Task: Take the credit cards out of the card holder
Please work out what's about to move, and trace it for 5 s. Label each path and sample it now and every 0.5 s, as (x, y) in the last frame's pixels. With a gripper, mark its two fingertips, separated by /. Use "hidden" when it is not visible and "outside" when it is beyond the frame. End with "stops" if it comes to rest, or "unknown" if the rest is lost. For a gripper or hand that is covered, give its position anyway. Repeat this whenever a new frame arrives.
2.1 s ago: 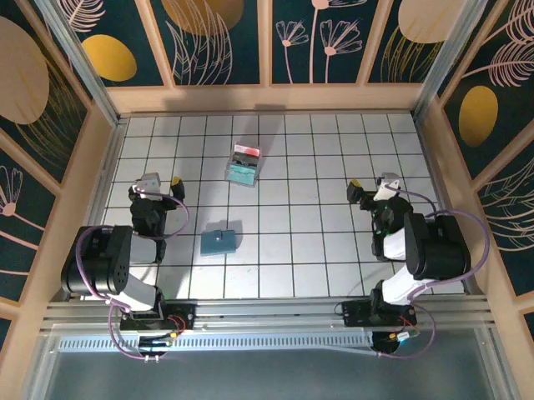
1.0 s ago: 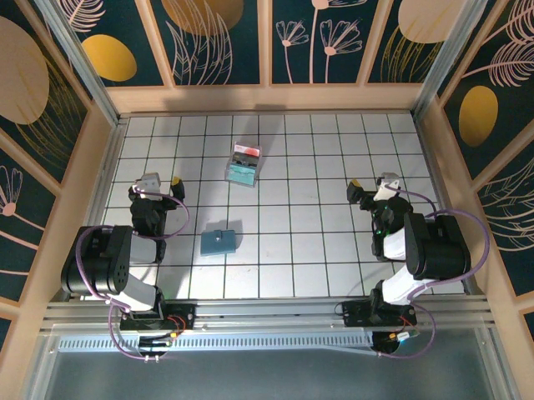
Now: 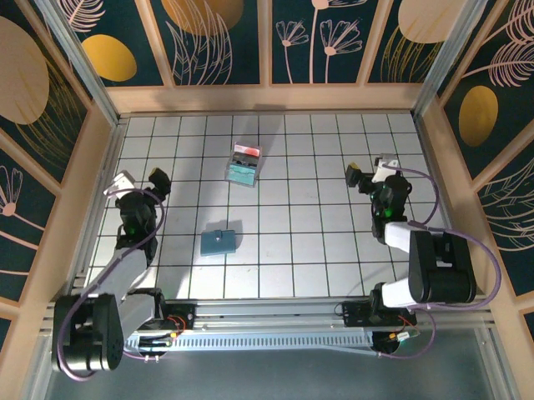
blue card holder wallet: (218, 242) (218, 242) (218, 242) (218, 242) (226, 240) (244, 236) (244, 235) (247, 234) (256, 229) (263, 221) (273, 209)
robot's left gripper: (130, 187)/(154, 171) (158, 216)/(176, 197) (193, 231)/(213, 214) (196, 247)/(214, 232) (211, 238)/(228, 230) (235, 217)/(250, 213) (225, 239)/(235, 232) (229, 242)/(242, 232) (239, 232)/(247, 228) (250, 219)/(252, 218) (264, 204)/(265, 204)
robot's right gripper: (354, 164)/(382, 165) (352, 156)/(381, 160) (351, 159)/(380, 165) (348, 159)/(376, 165) (345, 159)/(373, 166) (345, 160)/(373, 166) (346, 155)/(375, 162) (346, 158)/(375, 164) (346, 157)/(375, 163) (334, 161)/(360, 168) (306, 188)/(323, 193)

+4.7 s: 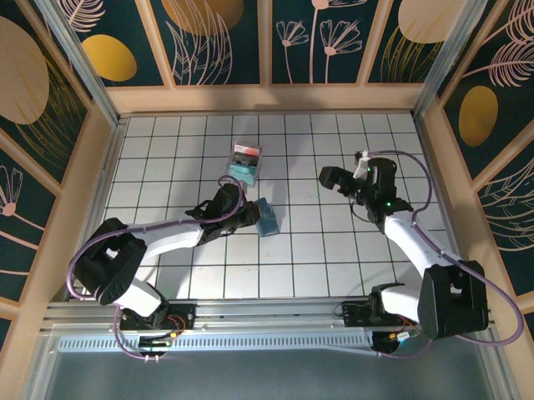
blue card holder wallet: (265, 217) (279, 203) (290, 191) (292, 188) (297, 181) (303, 172) (300, 171) (296, 171) stops
robot's left gripper: (255, 212)/(257, 212) (272, 196)/(272, 196) (282, 185)/(283, 185) (281, 180)/(283, 181) (254, 167)/(274, 171) (276, 177)/(290, 189) (287, 185)/(293, 193) (292, 188)/(293, 189) (292, 185)/(293, 186) (292, 186)/(294, 189) (289, 182)/(294, 187)
robot's right gripper: (322, 173)/(342, 180) (299, 188)/(314, 191) (291, 178)/(302, 180) (292, 175)/(293, 175) (305, 166)/(306, 166) (305, 158)/(305, 157) (299, 160)/(299, 159) (295, 158)/(296, 157) (295, 156)/(304, 151) (291, 158)/(295, 156) (293, 156)/(296, 155)

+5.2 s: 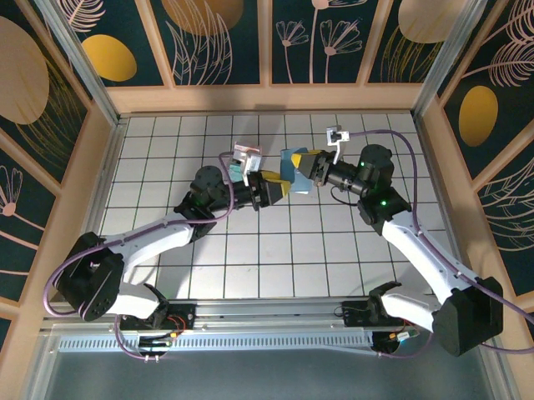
blue card holder wallet: (296, 171) (296, 174) (296, 175) (293, 173) (285, 165) stops
robot's left gripper: (285, 178)/(289, 184) (281, 173)/(285, 179) (282, 175)/(287, 184) (286, 183)/(286, 183) (278, 176)/(278, 176) (272, 171)/(272, 171) stops
robot's right gripper: (294, 157)/(296, 156) (293, 161)/(295, 160) (292, 161)/(294, 160) (292, 162)/(293, 161) (302, 155)/(313, 156) (295, 165)/(307, 167) (281, 162)/(290, 163) (281, 161)/(290, 162) (293, 162)/(293, 162) (305, 164)/(322, 165) (294, 172)/(309, 168)

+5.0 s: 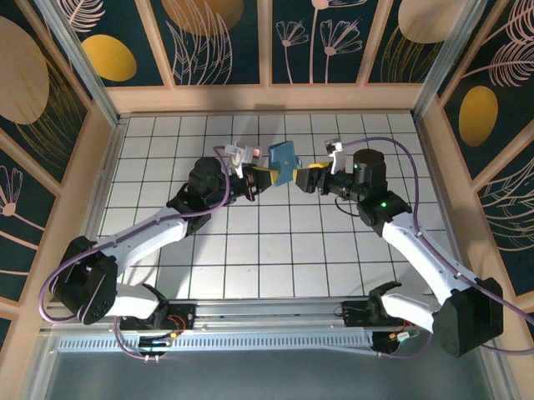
blue card holder wallet: (283, 163) (286, 168) (287, 176) (288, 183) (290, 182) (293, 175) (294, 171) (294, 169) (293, 168) (295, 158) (295, 160)
robot's left gripper: (275, 172)/(275, 172) (276, 177)/(277, 177) (278, 184)/(278, 184) (278, 190)/(278, 190) (278, 193)/(278, 194) (283, 180)/(283, 180) (283, 179)/(283, 179) (284, 180)/(284, 180) (284, 178)/(284, 179) (282, 161)/(289, 173) (277, 141)/(296, 148)
robot's right gripper: (294, 172)/(309, 168) (306, 162)/(313, 161) (302, 174)/(307, 169) (302, 181)/(303, 177) (303, 188)/(304, 182) (302, 201)/(302, 194) (299, 197)/(301, 188) (301, 203)/(302, 186) (300, 187)/(301, 184) (300, 175)/(301, 174) (300, 177)/(301, 176)

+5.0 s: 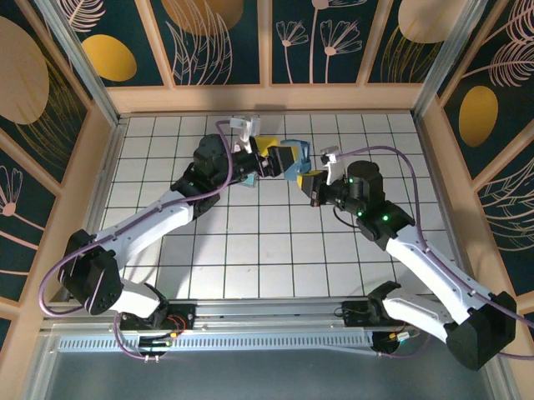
blue card holder wallet: (295, 160) (291, 160) (290, 161) (290, 161) (290, 163) (291, 167) (292, 171) (292, 176) (294, 177) (300, 172) (305, 168)
robot's left gripper: (278, 141)/(296, 148) (282, 149)/(303, 156) (286, 150)/(298, 153) (284, 150)/(295, 154) (283, 151)/(293, 155) (286, 156)/(294, 161) (289, 159)/(294, 164) (291, 163)/(293, 165) (291, 163)/(294, 167) (281, 159)/(297, 166) (286, 171)/(303, 174)
robot's right gripper: (300, 177)/(301, 176) (296, 177)/(297, 176) (294, 178)/(295, 177) (294, 173)/(303, 169) (309, 165)/(318, 161) (304, 170)/(312, 165) (305, 170)/(308, 168) (302, 174)/(303, 173) (301, 175)/(302, 175) (310, 173)/(310, 173) (319, 167)/(319, 167)

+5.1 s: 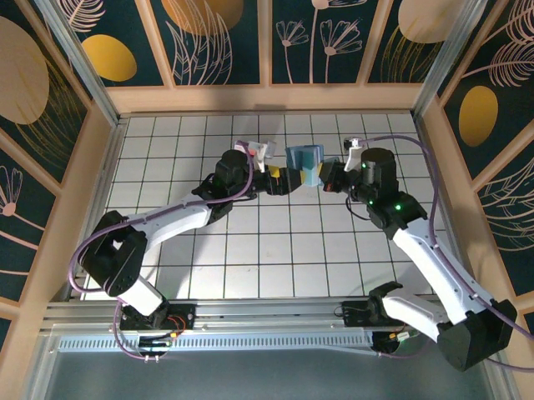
blue card holder wallet: (306, 167) (306, 168) (306, 179) (305, 179) (304, 179) (303, 179) (306, 192) (309, 206) (312, 219) stops
robot's left gripper: (287, 171)/(304, 175) (292, 171)/(307, 175) (290, 188)/(304, 190) (292, 194)/(304, 195) (292, 193)/(306, 195) (295, 192)/(305, 194) (298, 192)/(303, 193) (300, 187)/(300, 187) (301, 189)/(320, 201) (302, 205)/(319, 225) (302, 204)/(317, 222)
robot's right gripper: (320, 167)/(321, 167) (324, 168)/(324, 168) (324, 176)/(325, 176) (317, 176)/(318, 176) (319, 177)/(319, 177) (319, 175)/(319, 175) (312, 170)/(316, 170) (317, 173)/(318, 173) (346, 177)/(358, 183) (355, 175)/(376, 187) (354, 175)/(375, 187)

